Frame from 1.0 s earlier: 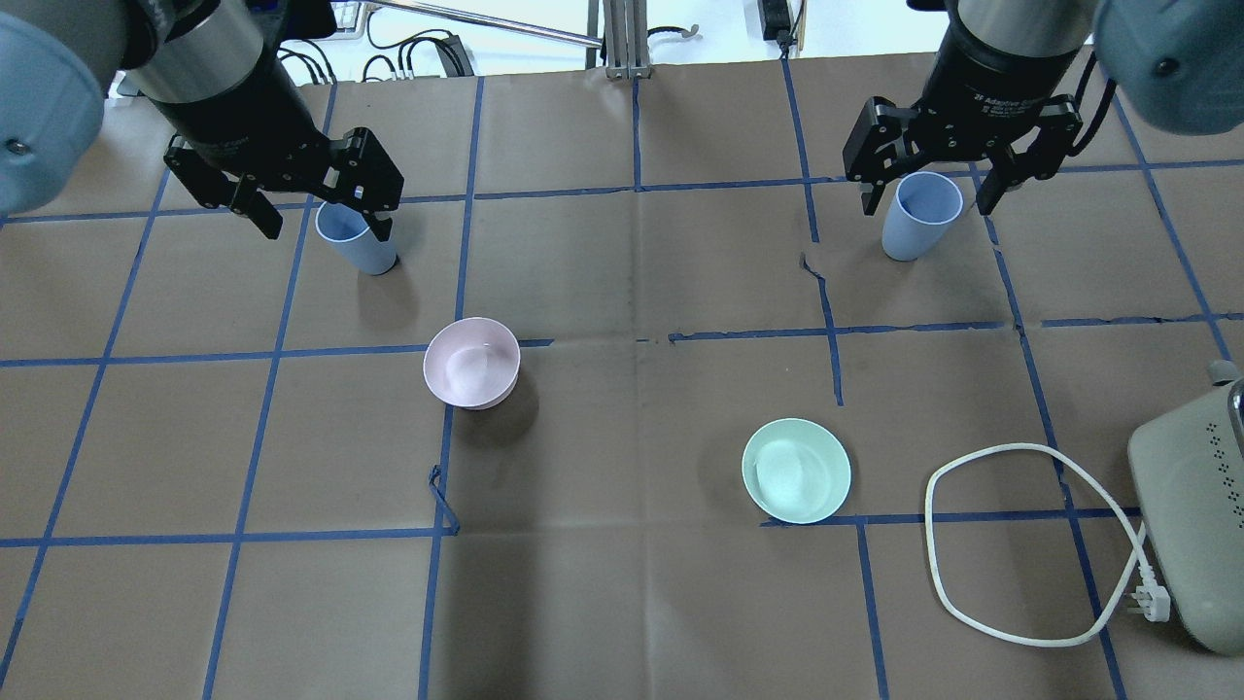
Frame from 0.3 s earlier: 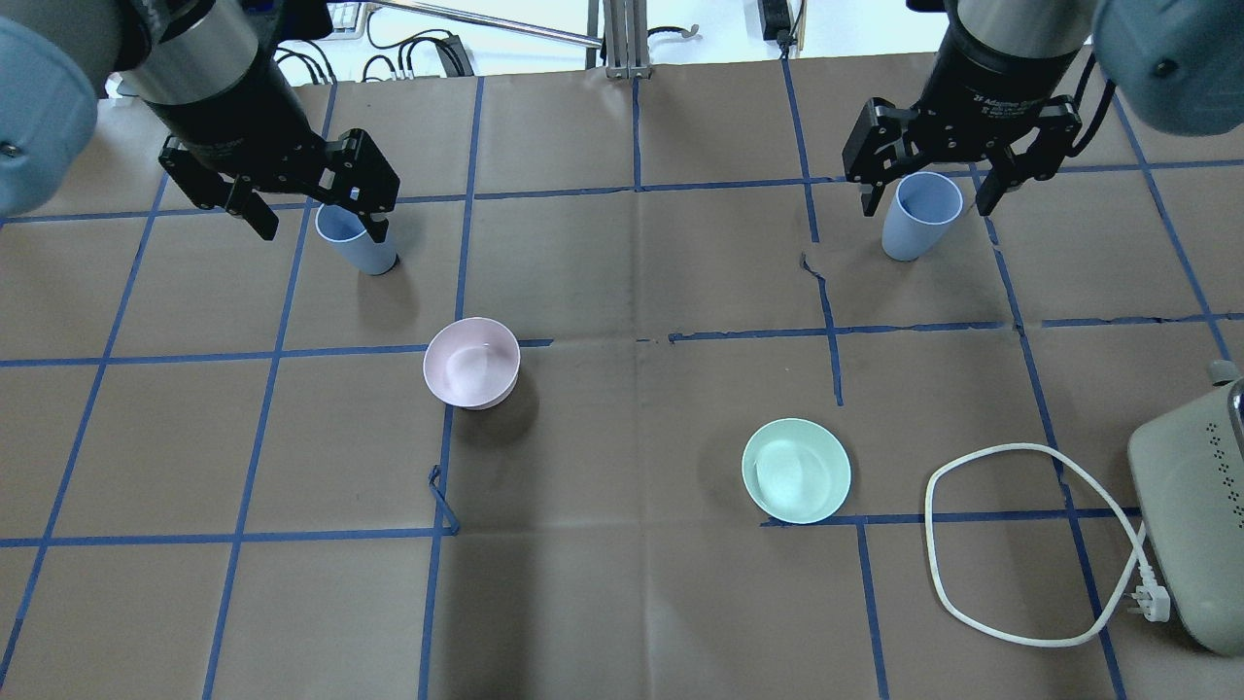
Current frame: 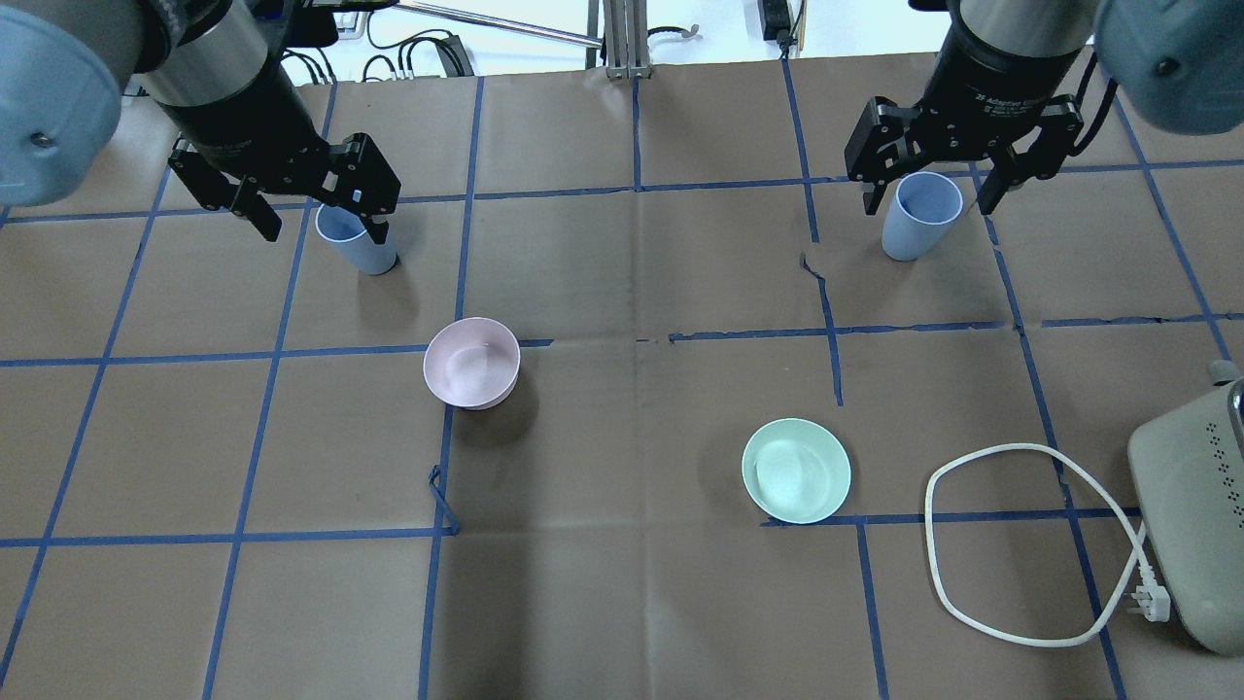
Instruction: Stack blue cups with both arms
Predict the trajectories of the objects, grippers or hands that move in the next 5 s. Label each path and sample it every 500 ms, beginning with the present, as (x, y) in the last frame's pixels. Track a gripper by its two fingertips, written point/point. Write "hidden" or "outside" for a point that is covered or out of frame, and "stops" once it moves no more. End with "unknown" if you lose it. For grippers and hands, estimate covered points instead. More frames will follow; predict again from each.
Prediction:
blue cup: (358, 233) (358, 233) (358, 233) (359, 233) (361, 233) (386, 219) (503, 208) (597, 224) (618, 233) stops
blue cup: (921, 214) (921, 214) (921, 214) (921, 214) (921, 214) (922, 216) (941, 203) (969, 177) (993, 168) (960, 155) (881, 148)
robot's left gripper: (283, 231)/(381, 232) (296, 191)/(377, 188) (319, 183)/(389, 180) (347, 215)/(407, 212) (376, 228)/(397, 227) (405, 209)/(408, 209) (542, 187)/(545, 187) (631, 219)/(634, 219) (644, 232)/(660, 231) (594, 210)/(657, 210) (464, 201)/(544, 207)
robot's right gripper: (873, 205)/(978, 205) (959, 157)/(1056, 153) (985, 102)/(1071, 93) (954, 141)/(1028, 132) (932, 197)/(1001, 188) (937, 222)/(974, 217) (964, 200)/(967, 200) (1014, 162)/(1018, 161) (1034, 159)/(1039, 159) (1019, 154)/(1024, 154) (918, 137)/(923, 137)

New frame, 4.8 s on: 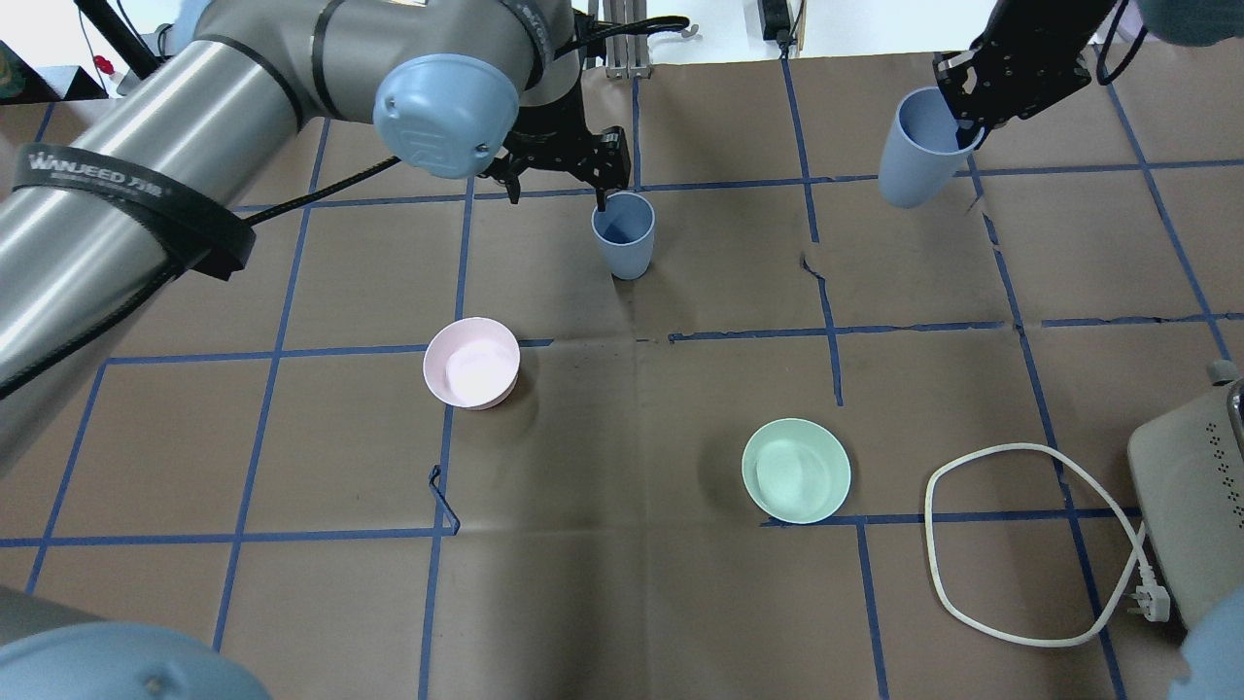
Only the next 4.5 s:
blue cup: (925, 146) (797, 153) (669, 160) (614, 180) (615, 202) stops
robot's left gripper: (517, 198)/(595, 203) (372, 215)/(457, 222) (311, 214)/(407, 221) (303, 213)/(401, 217) (290, 218)/(391, 210) stops
robot's right gripper: (963, 143)/(968, 143) (809, 130)/(814, 130) (666, 148)/(671, 149) (644, 177)/(648, 178) (649, 209)/(653, 209) (642, 195)/(671, 200) (672, 135)/(751, 145) (822, 167)/(922, 168) (888, 233)/(997, 239) (871, 237)/(978, 245)

